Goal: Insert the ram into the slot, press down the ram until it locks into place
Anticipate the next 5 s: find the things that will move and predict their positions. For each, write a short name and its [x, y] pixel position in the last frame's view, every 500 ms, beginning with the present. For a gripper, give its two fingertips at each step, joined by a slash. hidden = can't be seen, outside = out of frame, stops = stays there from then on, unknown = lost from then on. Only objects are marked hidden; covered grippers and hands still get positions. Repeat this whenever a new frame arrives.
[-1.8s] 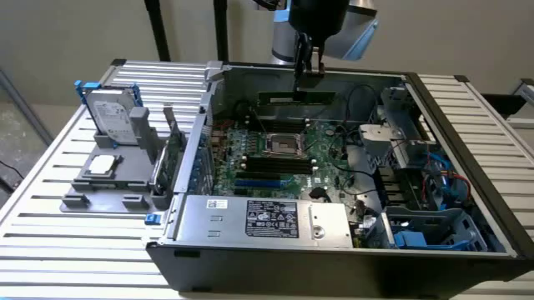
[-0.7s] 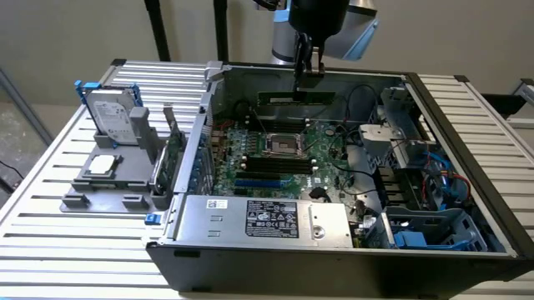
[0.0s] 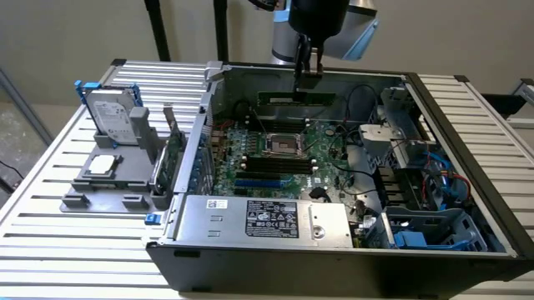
green RAM stick: [296, 99] [295, 102] [293, 105] [290, 110] [288, 114] [286, 119] [285, 123] [284, 128] [284, 133] [283, 138] [283, 143]
gripper: [301, 93]/[301, 94] [300, 95]/[300, 96] [297, 98]/[297, 100] [295, 103]/[295, 104] [292, 108]/[292, 109] [290, 112]/[290, 113] [289, 116]/[289, 117] [288, 120]/[288, 121] [287, 125]/[287, 126] [287, 129]/[287, 131] [286, 134]/[286, 135]

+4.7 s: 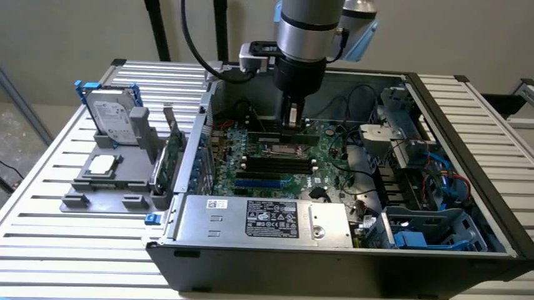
green RAM stick: [283, 140] [283, 144] [282, 148] [282, 153] [282, 156] [282, 158] [281, 160] stops
gripper: [286, 131]/[286, 132] [286, 136]/[286, 137] [285, 139]/[285, 141] [284, 143]/[284, 144] [284, 146]/[284, 147] [283, 149]/[283, 150] stops

